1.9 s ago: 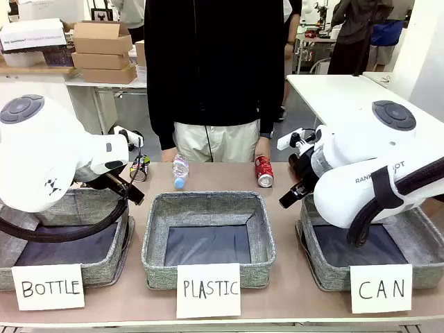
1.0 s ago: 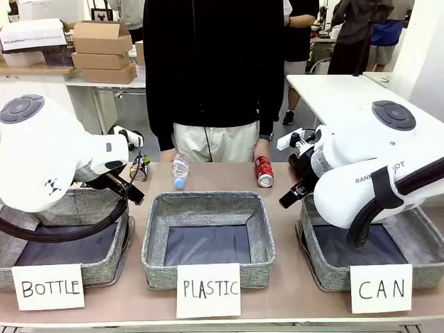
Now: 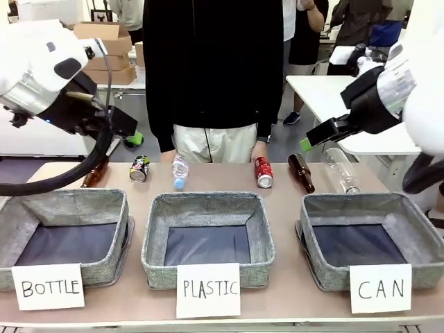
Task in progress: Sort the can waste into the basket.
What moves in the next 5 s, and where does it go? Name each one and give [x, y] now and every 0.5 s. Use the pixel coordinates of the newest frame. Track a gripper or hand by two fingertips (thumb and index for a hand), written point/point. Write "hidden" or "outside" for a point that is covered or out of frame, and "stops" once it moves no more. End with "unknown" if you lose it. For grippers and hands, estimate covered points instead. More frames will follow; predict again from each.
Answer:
dark brown glass bottle: [301, 171] [301, 171] [301, 171] [303, 173] [248, 57] [218, 3] [207, 11] [164, 29] [62, 203] [76, 234] [83, 242]
hand on the left: [175, 166]/[170, 173] [175, 166]/[170, 173] [175, 166]/[170, 173] [175, 166]/[170, 173] [175, 166]/[170, 173] [185, 152]/[178, 158] [210, 12]/[216, 23] [180, 28]/[161, 24] [82, 196]/[47, 191] [91, 176]/[66, 181] [155, 164]/[146, 171]
hand on the right: [252, 161]/[256, 167] [252, 160]/[256, 166] [259, 142]/[264, 147] [291, 171]/[309, 170] [253, 56]/[248, 70] [232, 1]/[212, 10] [221, 1]/[212, 20] [224, 122]/[228, 135] [253, 157]/[257, 163] [252, 156]/[256, 162] [244, 158]/[248, 163]
robot's left gripper: [137, 138]/[104, 136] [123, 123]/[95, 149] [57, 57]/[58, 108] [72, 65]/[66, 116] [68, 65]/[63, 115] [84, 74]/[72, 118] [67, 67]/[58, 114] outside outside outside outside
robot's right gripper: [333, 138]/[304, 144] [307, 123]/[296, 96] [311, 130]/[314, 82] stops

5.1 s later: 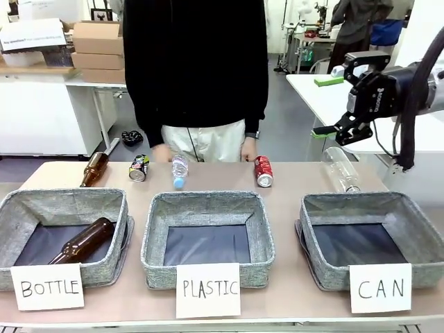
black and yellow can: [139, 169] [139, 169] [139, 169] [139, 169] [139, 169] [139, 169] [139, 169] [140, 168] [140, 167] [132, 146] [79, 132]
small plastic bottle with blue cap: [180, 171] [180, 171] [180, 171] [180, 171] [180, 171] [180, 171] [189, 168] [202, 122] [205, 17] [213, 68] [202, 236]
hand on the left: [171, 162]/[165, 169] [162, 164]/[156, 171] [168, 164]/[162, 171] [173, 165]/[167, 171] [185, 153]/[180, 159] [197, 141]/[193, 147] [201, 150]/[194, 160] [203, 113]/[196, 129] [198, 20]/[207, 29] [225, 80]/[218, 75] [216, 212]/[191, 230]
hand on the right: [242, 159]/[246, 163] [240, 160]/[244, 164] [241, 160]/[246, 164] [243, 160]/[247, 164] [243, 160]/[248, 165] [244, 160]/[248, 165] [244, 160]/[248, 165] [244, 160]/[248, 165] [244, 161]/[248, 166] [246, 161]/[249, 166] [253, 159]/[257, 164]
robot's left gripper: outside [118, 109]/[86, 129] [133, 129]/[103, 144] [134, 152]/[104, 155] [148, 152]/[122, 152] [153, 173]/[129, 174] [144, 174]/[139, 174] [142, 175]/[140, 175] [147, 174]/[136, 174] [142, 155]/[131, 157] [93, 139]/[85, 146]

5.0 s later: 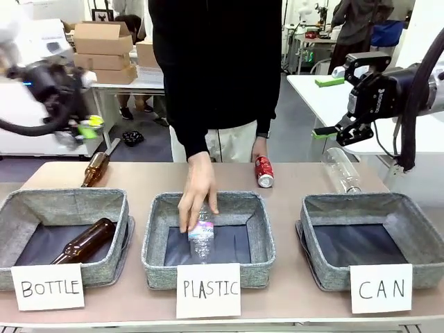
black and yellow can: [79, 132] [46, 162] [67, 164] [165, 182] [264, 199] [330, 205] [347, 191] [346, 212] [341, 241] [347, 245] [352, 248]
small plastic bottle with blue cap: [202, 236] [203, 237] [195, 239] stops
large clear plastic bottle: [341, 171] [341, 171] [341, 171] [341, 171] [341, 171] [341, 171] [341, 171] hidden hidden hidden [209, 31]
hand on the left: [216, 212]/[191, 230] [199, 154]/[185, 167] [177, 162]/[171, 168] [173, 163]/[167, 170] [169, 164]/[163, 171] [169, 165]/[162, 172] [174, 165]/[168, 172] stops
hand on the right: [253, 159]/[257, 164] [250, 160]/[254, 165] [242, 160]/[246, 166] [239, 160]/[243, 165] [237, 160]/[241, 165] [235, 160]/[239, 164] outside outside outside outside [223, 29]/[202, 34]
robot's left gripper: [93, 139]/[85, 146] [54, 178]/[52, 185] [57, 169]/[56, 176] [175, 191]/[173, 191] [292, 229]/[289, 223] [326, 228]/[321, 223] [351, 208]/[345, 202] [362, 207]/[354, 195] [358, 206]/[348, 191] [320, 179]/[307, 166] [192, 112]/[174, 120]
robot's right gripper: [314, 131]/[317, 82] [314, 131]/[317, 82] [314, 131]/[317, 82] [394, 159]/[391, 115] outside outside outside outside outside outside [410, 156]/[412, 111]

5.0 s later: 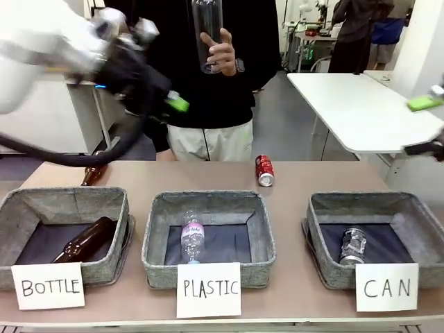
brown glass bottle: [95, 170] [95, 170] [95, 170] [95, 170] [95, 170] [95, 170] [95, 170] [95, 170] [95, 170] [177, 90] [124, 138]
small plastic bottle with blue cap: [193, 239] [193, 239] [193, 239] [180, 238] stops
large clear plastic bottle: [209, 31] [208, 36] [198, 182] [211, 230] [213, 239] stops
hand on the left: [175, 164]/[169, 171] [174, 165]/[169, 172] [172, 163]/[166, 170] [168, 161]/[163, 168] [166, 164]/[161, 171] [162, 164]/[157, 171] [162, 163]/[156, 170] [159, 157]/[153, 160] [108, 172]/[83, 170] [189, 90]/[177, 104] [136, 134]/[119, 146]
hand on the right: [223, 29]/[202, 34] [221, 35]/[201, 40] [207, 163]/[228, 193] [204, 193]/[231, 217] [224, 128]/[226, 137] [243, 158]/[247, 162] [239, 159]/[243, 163] [237, 159]/[241, 163] [246, 160]/[250, 165] [246, 157]/[250, 162] [244, 156]/[249, 162]
robot's left gripper: [192, 112]/[174, 120] [34, 103]/[49, 129] [71, 104]/[78, 127] [67, 103]/[74, 127] stops
robot's right gripper: [410, 156]/[412, 111] [336, 124]/[339, 71] [339, 125]/[342, 74] [339, 126]/[342, 74] [328, 121]/[308, 95] [339, 125]/[309, 113] [307, 126]/[276, 117] [274, 158]/[246, 154] [270, 164]/[243, 161] [271, 175]/[245, 173] [268, 179]/[253, 178]

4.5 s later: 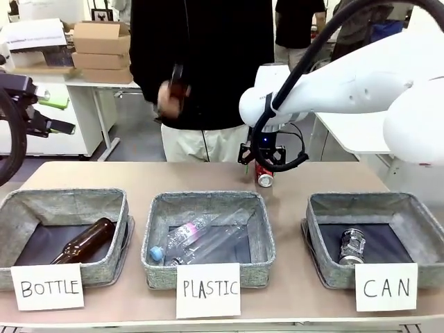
brown glass bottle: [177, 90] [124, 138] [71, 186] [54, 228] [58, 243] stops
black and yellow can: [352, 248] [352, 248] [352, 248] [352, 248] [352, 248] [352, 248] [355, 252] [369, 257] stops
red can: [264, 171] [263, 171] [262, 170] [267, 163] [307, 178] [369, 210] [351, 230] [341, 231] [345, 232] stops
hand on the left: [189, 90]/[177, 104] [136, 134]/[119, 146] [82, 177]/[60, 188] [66, 219]/[37, 227] [108, 209]/[85, 215] [171, 164]/[166, 171] [166, 165]/[161, 172] [168, 165]/[162, 172] [174, 165]/[169, 172] stops
hand on the right: [246, 157]/[250, 162] [244, 156]/[249, 162] [243, 156]/[247, 162] [243, 157]/[247, 162] [241, 159]/[245, 164] [237, 162]/[241, 166] [240, 159]/[244, 164] [241, 159]/[245, 163] [245, 161]/[249, 166] stops
robot's right gripper: [271, 175]/[245, 173] [268, 179]/[253, 178] [268, 182]/[253, 181] [269, 180]/[254, 180] [311, 170]/[296, 170] [381, 228]/[367, 227] [375, 234]/[360, 231] [382, 231]/[357, 226] [372, 204]/[352, 189] [364, 141]/[372, 103] [365, 157]/[366, 123]

